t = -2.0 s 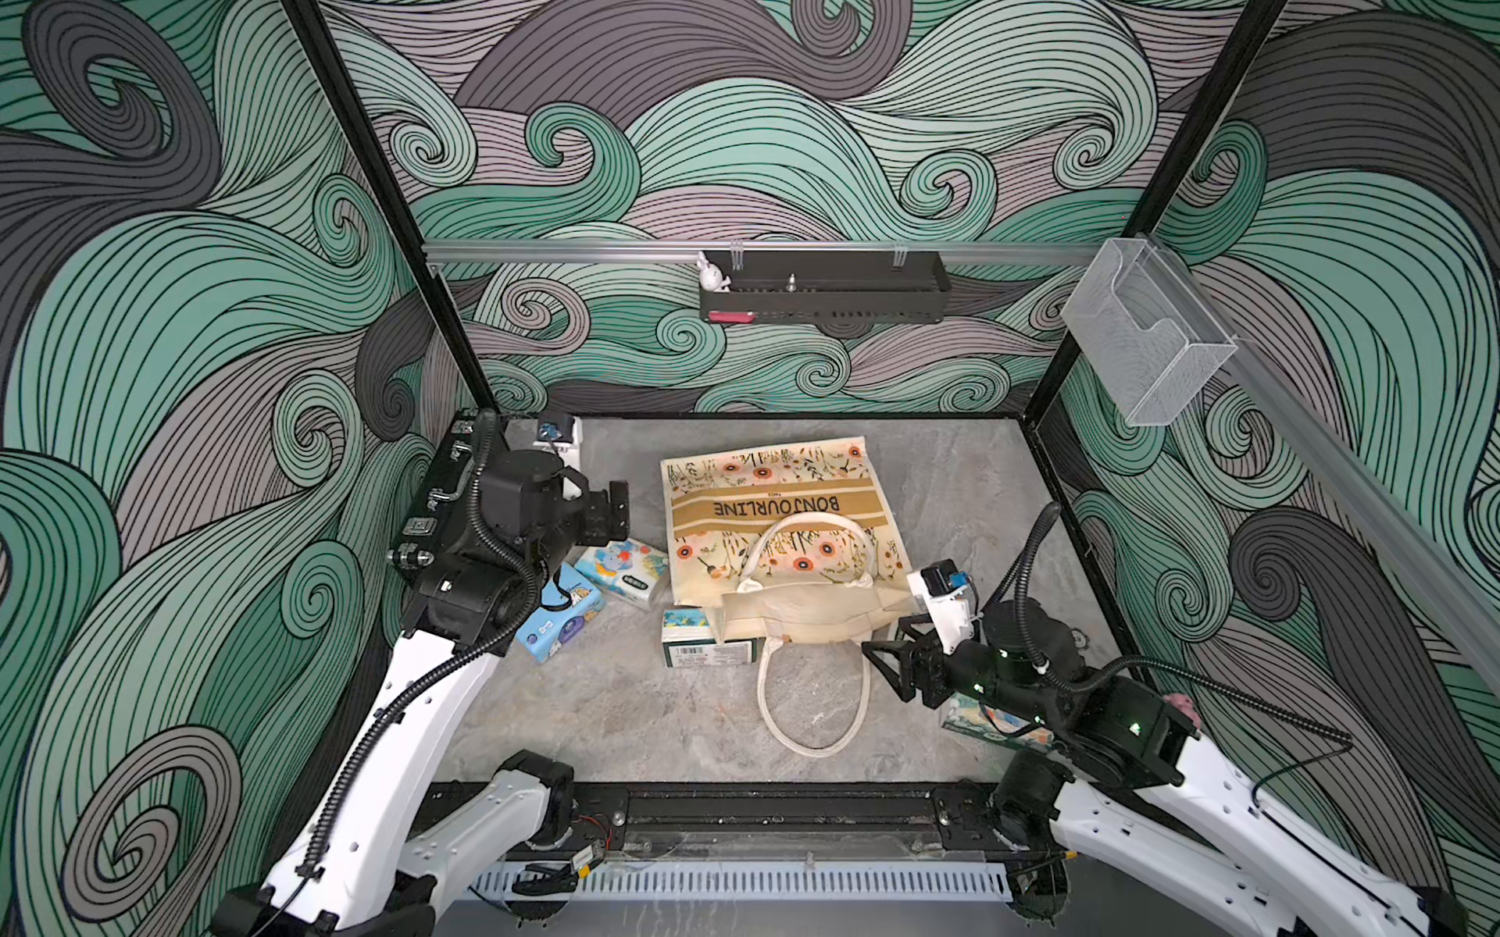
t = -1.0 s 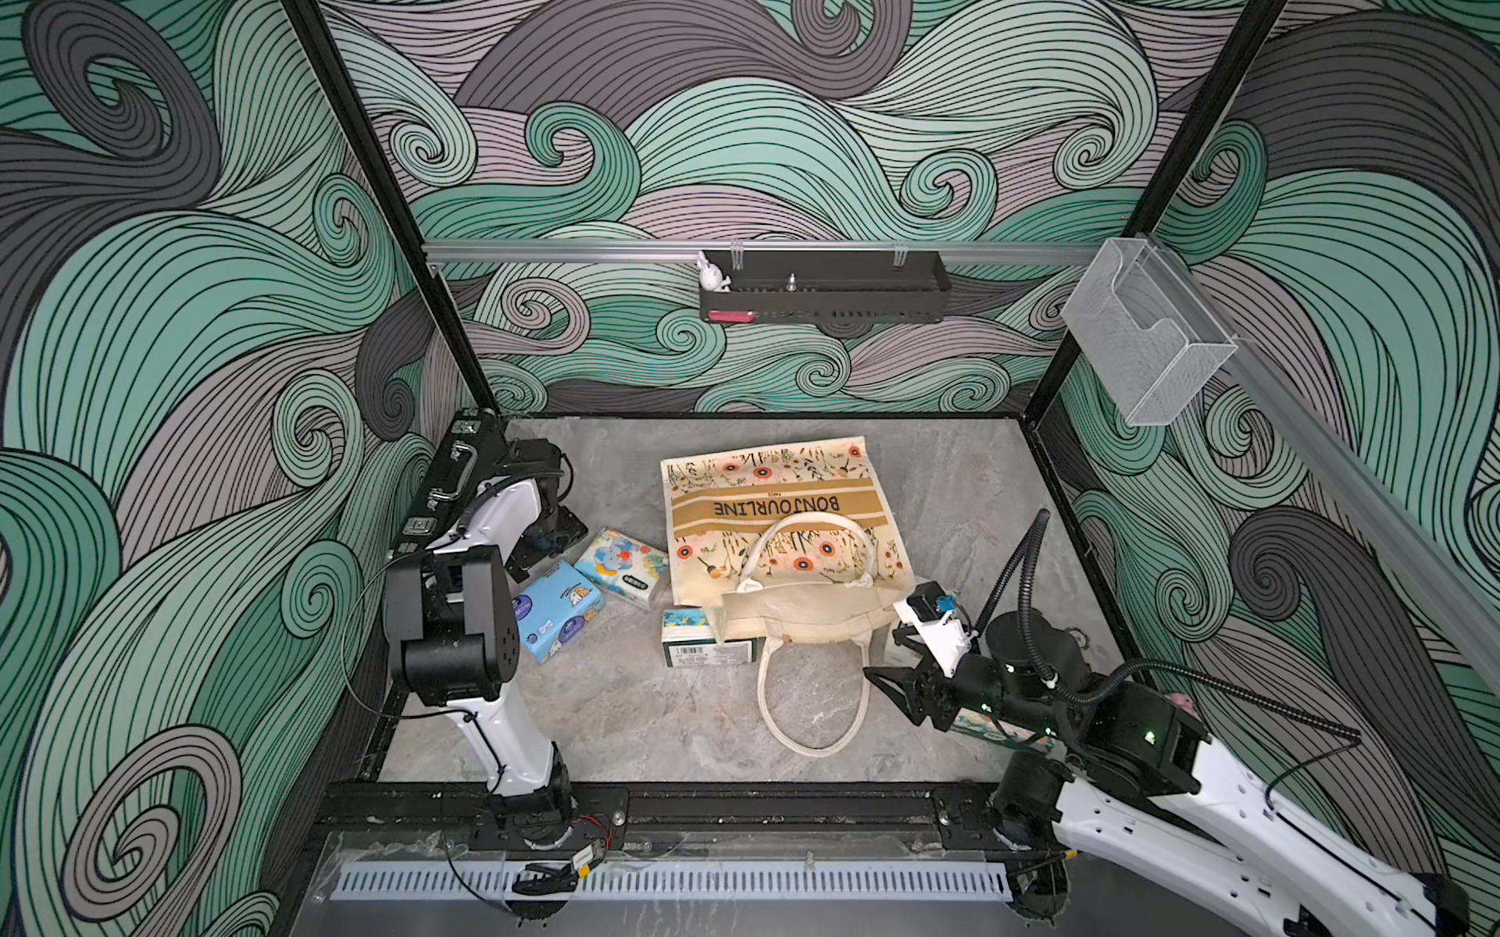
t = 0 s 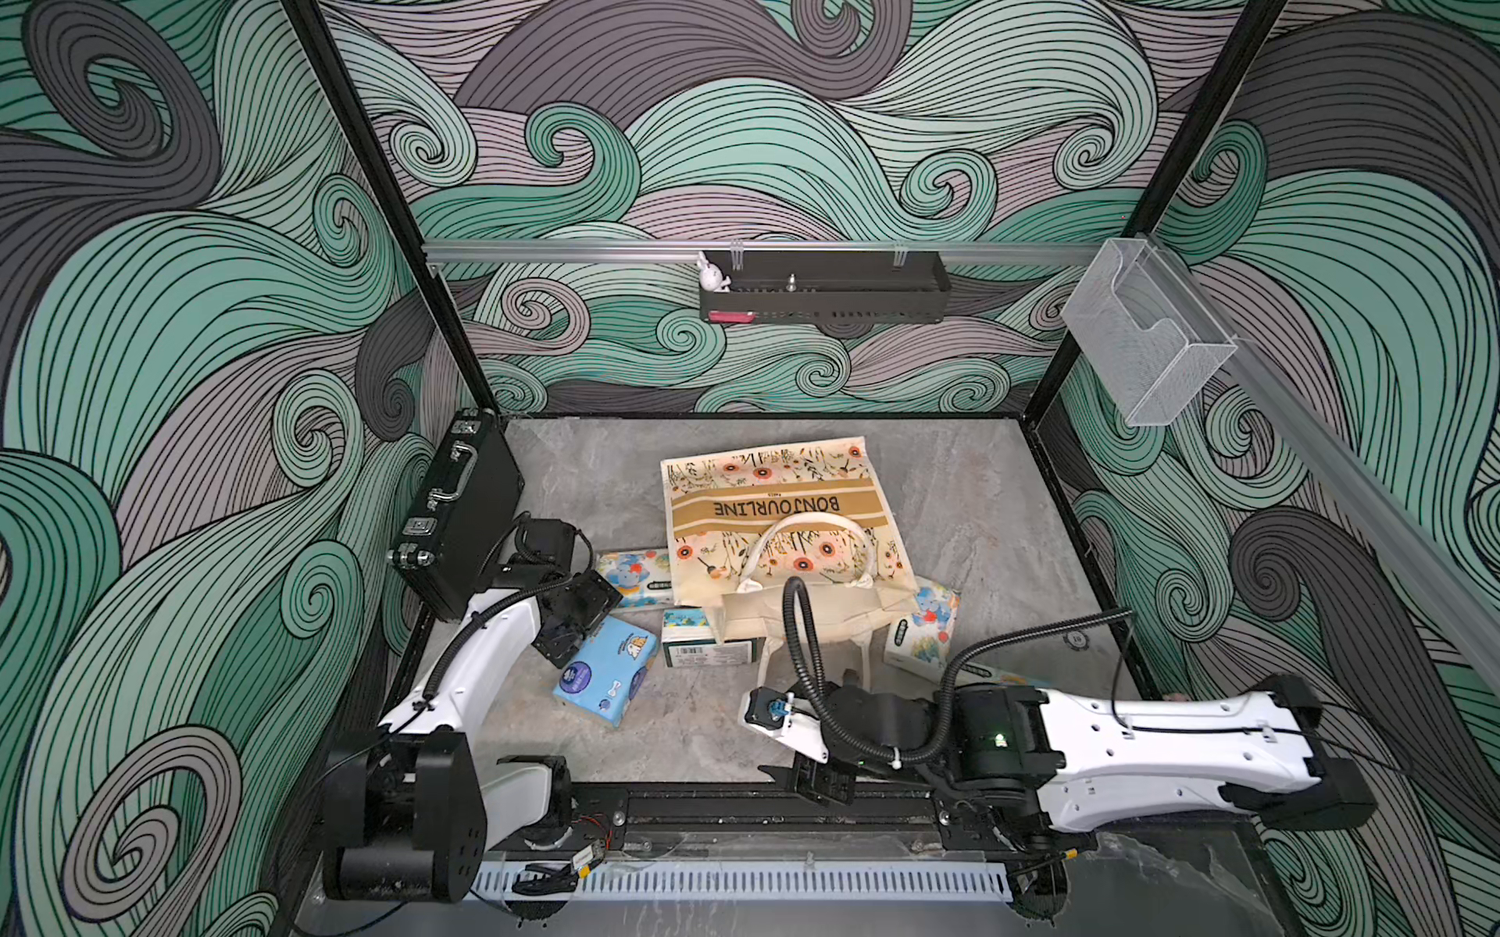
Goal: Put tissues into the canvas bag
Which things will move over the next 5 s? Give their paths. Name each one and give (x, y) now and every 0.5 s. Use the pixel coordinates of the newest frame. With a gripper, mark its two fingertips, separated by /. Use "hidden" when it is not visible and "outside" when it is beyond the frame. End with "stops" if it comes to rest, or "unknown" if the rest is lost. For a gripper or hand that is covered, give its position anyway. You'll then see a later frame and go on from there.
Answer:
blue tissue pack: (607, 668) (612, 674) (616, 679) (617, 677) (619, 677) (618, 677) (624, 684) (643, 701) (662, 718) (719, 685) (786, 640)
robot's left gripper: (575, 648)/(611, 604) (594, 673)/(627, 632) (591, 684)/(627, 643) (577, 675)/(600, 654) (581, 685)/(605, 665) (584, 682)/(604, 665) (580, 684)/(601, 668) (554, 658)/(595, 624) (570, 563)/(611, 550) (686, 545)/(711, 558) (792, 571)/(795, 634)
robot's right gripper: (762, 765)/(775, 704) (678, 762)/(712, 721) (650, 712)/(688, 716) (624, 701)/(659, 714) (625, 702)/(651, 717) (626, 703)/(652, 716) (615, 695)/(638, 705) (628, 709)/(643, 709) (652, 748)/(667, 730) (837, 683)/(852, 657) (866, 660)/(880, 628)

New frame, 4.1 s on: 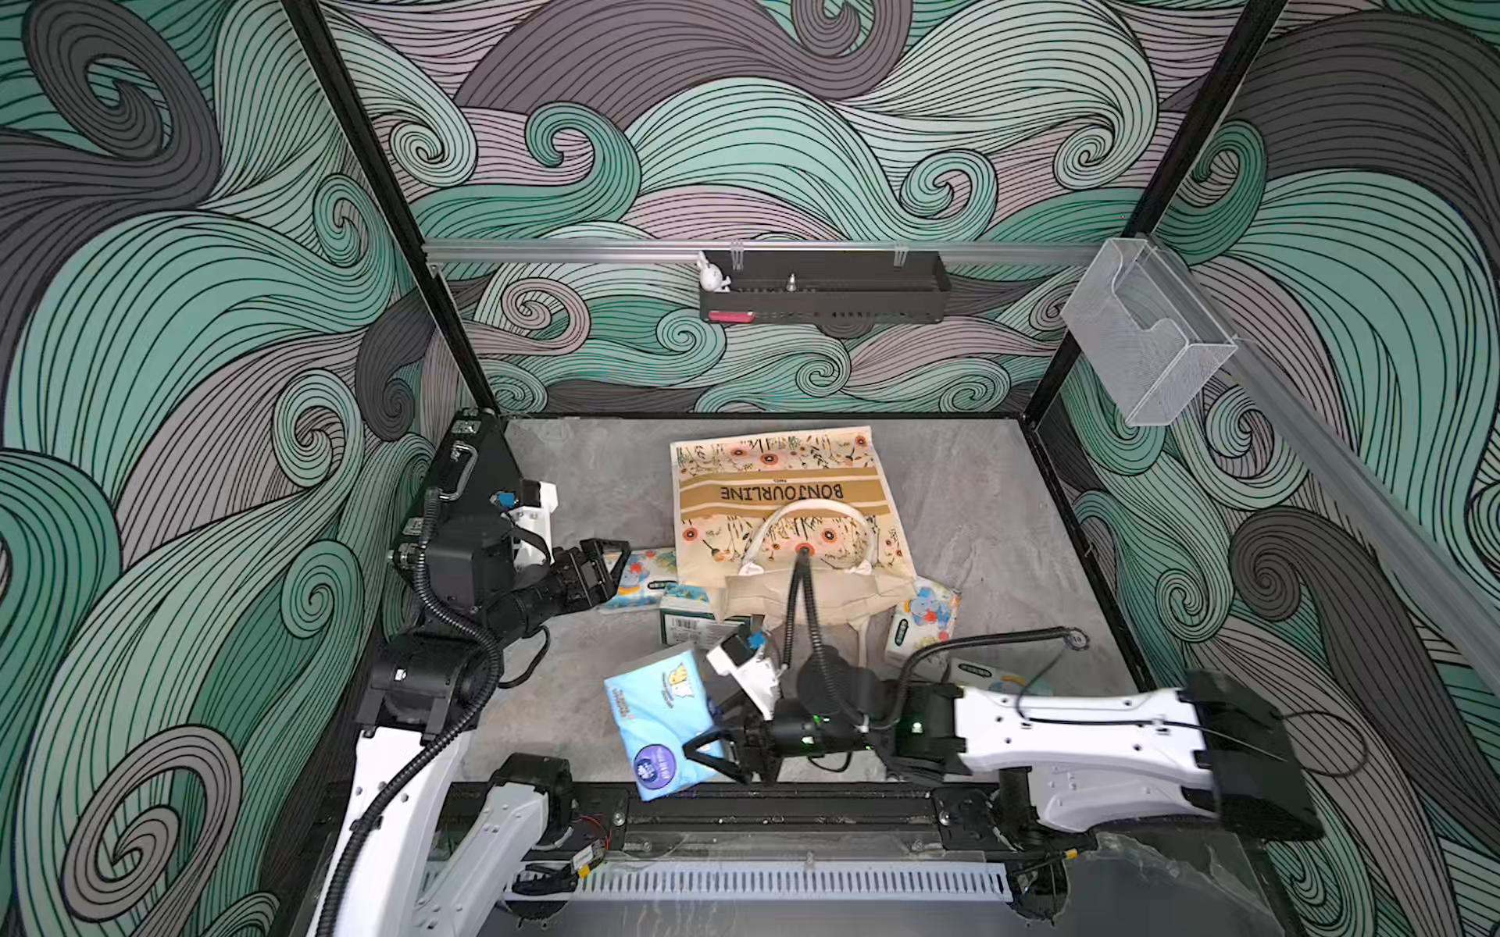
blue tissue pack: (666, 721) (733, 676) (799, 631) (854, 592) (851, 590) (828, 638) (816, 671) (817, 685) (814, 686) (826, 662) (902, 614)
robot's left gripper: (589, 556)/(629, 545) (714, 556)/(734, 584) (804, 578)/(804, 641) (832, 595)/(829, 662) (832, 593)/(834, 621) (783, 625)/(782, 665) (773, 649)/(767, 689) (778, 663)/(771, 702) (778, 663)/(771, 702) (771, 609)/(770, 685) (754, 545)/(765, 597)
robot's right gripper: (686, 748)/(699, 725) (848, 678)/(863, 650) (867, 657)/(879, 624) (866, 629)/(880, 601) (859, 628)/(875, 594) (909, 684)/(934, 599) (861, 717)/(869, 633) (830, 721)/(837, 643) (819, 711)/(825, 656) (836, 693)/(843, 657) (955, 617)/(976, 595)

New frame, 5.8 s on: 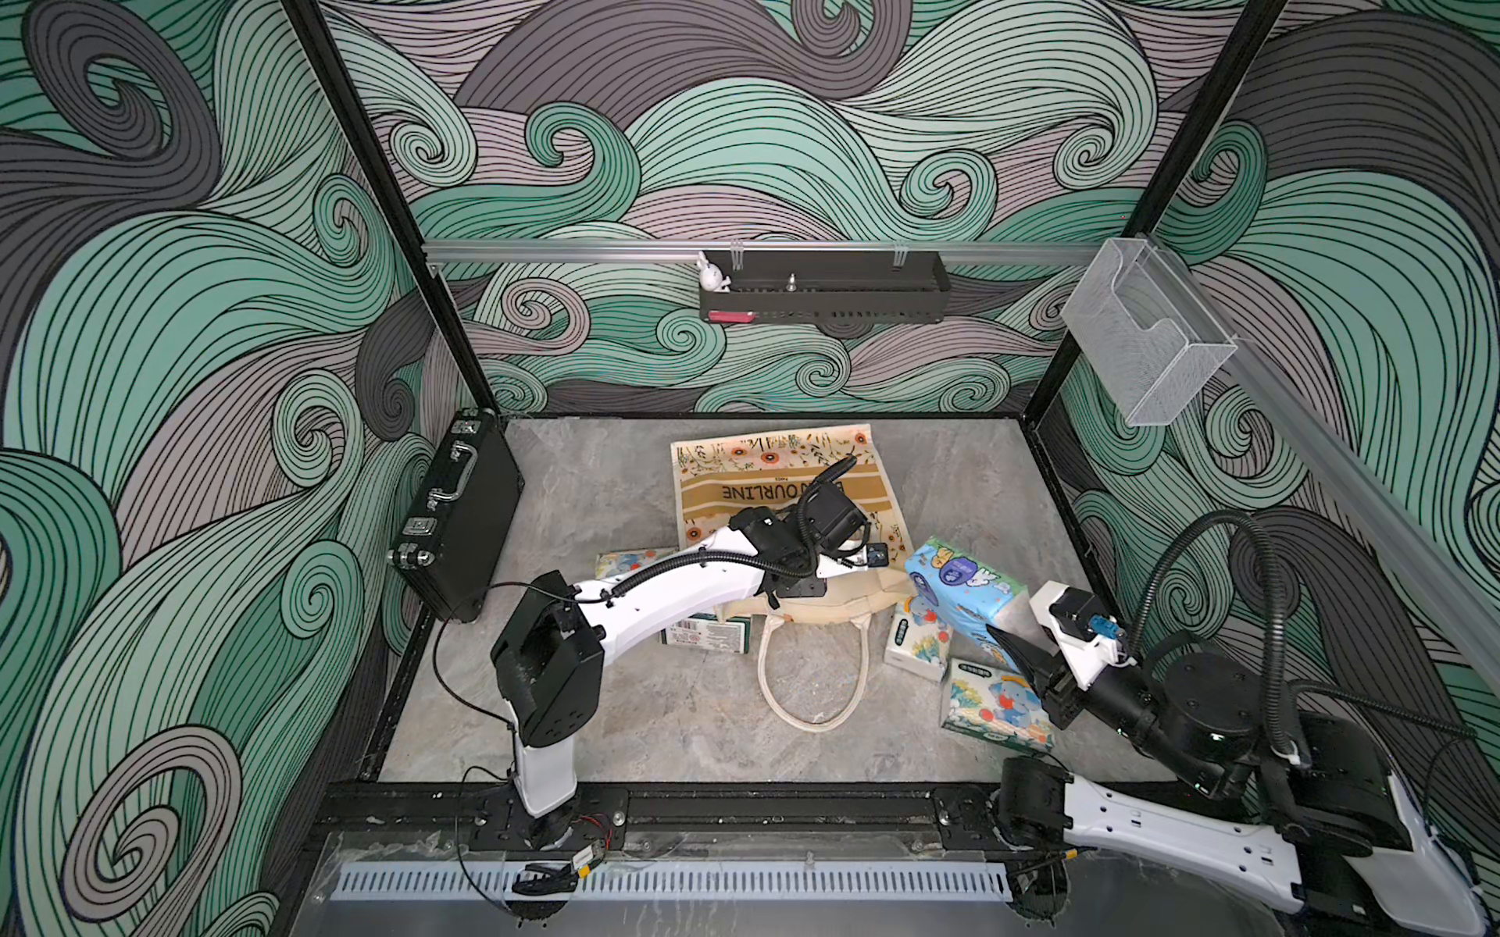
floral canvas bag: (790, 529) (798, 535) (795, 548) (791, 554) stops
blue tissue pack: (968, 593) (899, 617) (854, 581) (839, 553) (820, 550) hidden hidden (816, 576) stops
robot's left gripper: (805, 555)/(805, 557) (814, 513)/(815, 515) (812, 479)/(812, 481) (804, 480)/(805, 482) (806, 486)/(806, 488) (804, 494)/(805, 496) (801, 494)/(801, 496) (803, 494)/(804, 496) (800, 483)/(801, 485) stops
robot's right gripper: (986, 624)/(1006, 604) (917, 660)/(931, 631) (846, 606)/(854, 585) (843, 564)/(847, 546) (815, 569)/(818, 551) (785, 554)/(789, 536) (774, 552)/(780, 524) (802, 587)/(823, 538) (820, 618)/(859, 590) (833, 633)/(872, 624) (843, 655)/(883, 651)

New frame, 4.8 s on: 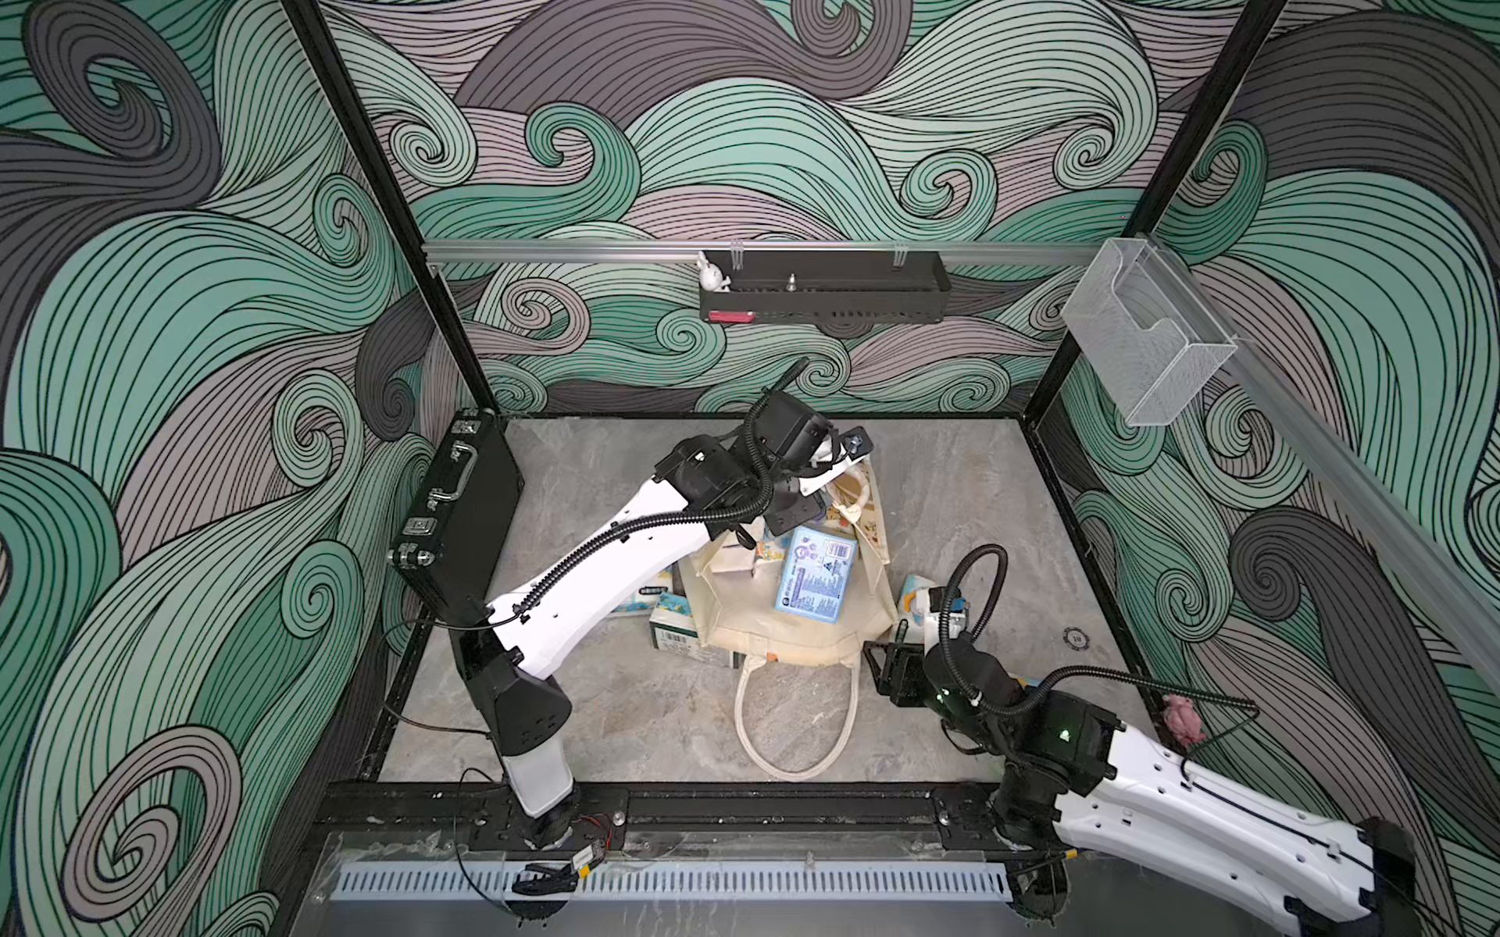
blue tissue pack: (816, 574) (816, 574) (814, 568) (805, 563) (789, 551) (798, 540) (806, 529) (809, 529) (803, 542) (799, 555) (795, 575)
robot's left gripper: (796, 481)/(797, 483) (799, 479)/(800, 480) (800, 485)/(801, 487) (799, 495)/(800, 497) (793, 498)/(794, 500) (785, 478)/(786, 480) (785, 480)/(786, 482) (786, 481)/(787, 483) (788, 485)/(789, 487) (781, 457)/(782, 459) (780, 452)/(781, 454)
robot's right gripper: (864, 645)/(899, 648) (793, 637)/(849, 621) (797, 571)/(853, 583) (786, 573)/(833, 583) (782, 561)/(805, 559) (814, 564)/(836, 541) (831, 548)/(836, 524) (838, 526)/(839, 504) (817, 566)/(819, 527) (849, 606)/(883, 569) (869, 653)/(910, 660)

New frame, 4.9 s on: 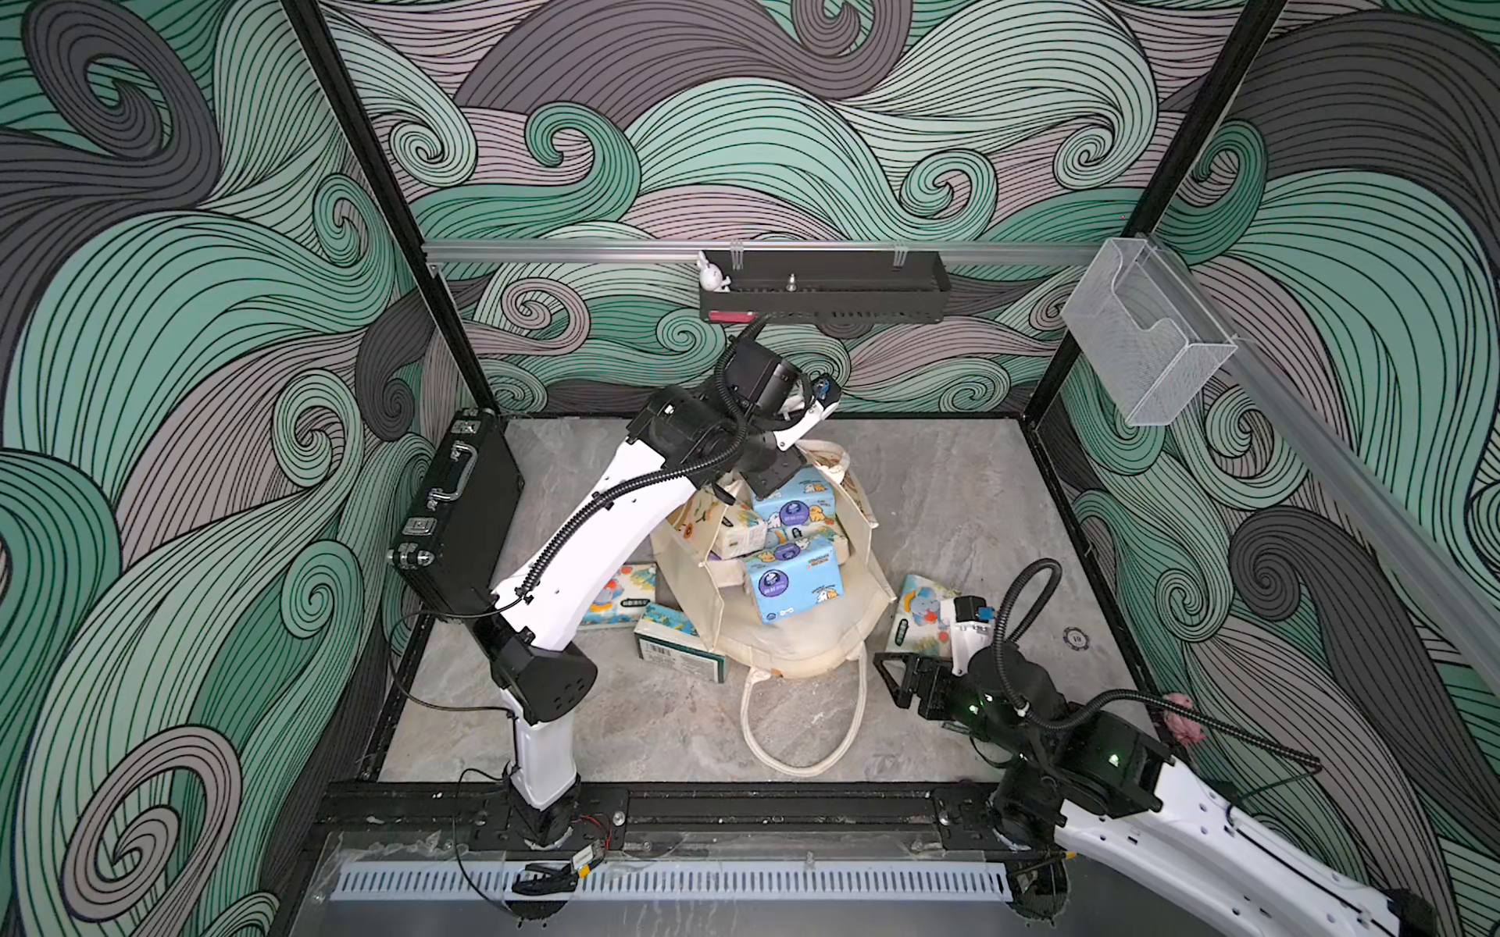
floral canvas bag: (773, 565) (771, 565) (787, 530) (796, 507) stops
blue tissue pack: (795, 574) (795, 578) (793, 529) (792, 496) (792, 494) (792, 494) (792, 494) (792, 492) (792, 492) (792, 492) hidden
teal and white tissue pack: (680, 642) (680, 642) (681, 642) (682, 642) (682, 642) (682, 642) (682, 642) (686, 642) (699, 637) (722, 629) (748, 526)
robot's left gripper: (780, 452)/(781, 454) (781, 452)/(782, 454) (757, 392)/(773, 406) (684, 352)/(747, 387) (635, 508)/(702, 524) (631, 607)/(685, 610) (637, 579)/(688, 582) (638, 599)/(676, 599) (643, 606)/(680, 603) (611, 555)/(656, 555) (598, 555)/(646, 560)
robot's right gripper: (875, 658)/(916, 662) (847, 607)/(872, 615) (868, 518)/(869, 520) (865, 484)/(870, 500) (873, 564)/(897, 560) (792, 689)/(821, 656) (753, 659)/(784, 618) (732, 682)/(758, 636) (695, 676)/(720, 631) (721, 676)/(730, 649) (797, 499)/(817, 472)

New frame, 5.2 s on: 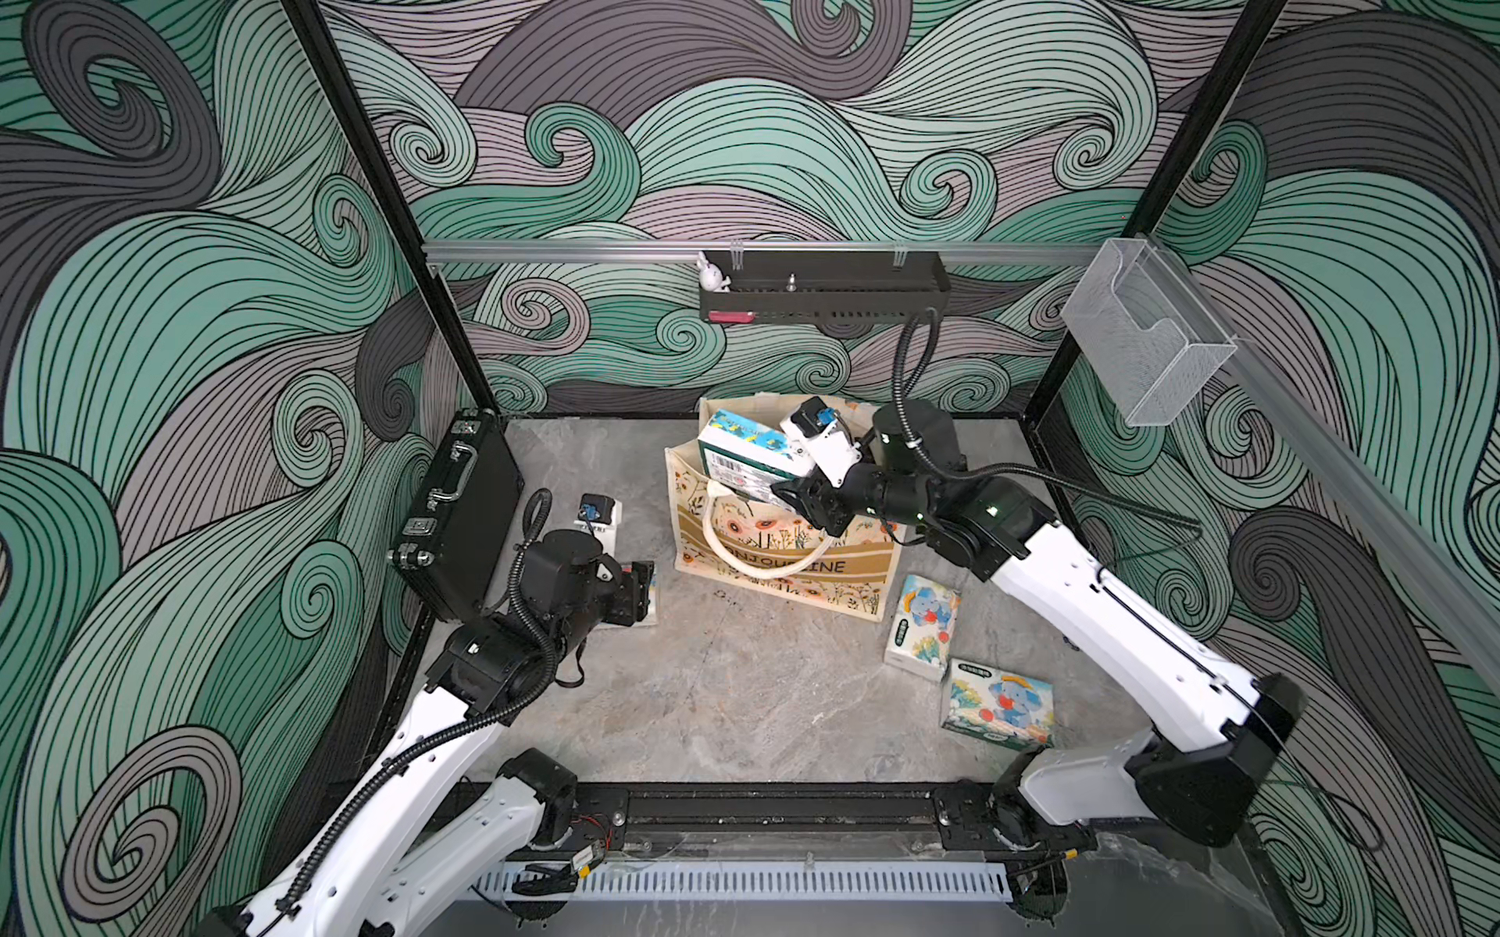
teal and white tissue pack: (757, 459) (776, 436) (761, 463) (768, 458) stops
multicoloured tissue pack: (612, 595) (612, 595) (612, 595) (612, 595) (611, 595) (609, 595) (607, 595) (612, 601) (639, 631) (661, 638) (680, 640)
robot's left gripper: (603, 558)/(650, 564) (606, 559)/(652, 565) (608, 562)/(655, 567) (587, 570)/(632, 559) (580, 572)/(618, 551) (576, 578)/(605, 559) (559, 597)/(591, 576) (569, 601)/(597, 580) (588, 634)/(616, 611) (633, 655)/(661, 637) (636, 653)/(655, 641)
robot's right gripper: (776, 486)/(796, 462) (790, 463)/(811, 441) (804, 469)/(841, 440) (719, 646)/(741, 592) (634, 628)/(679, 605) (623, 611)/(655, 596) (628, 618)/(658, 603) (625, 621)/(652, 607) (652, 681)/(678, 666) (703, 671)/(736, 670) (697, 622)/(729, 630)

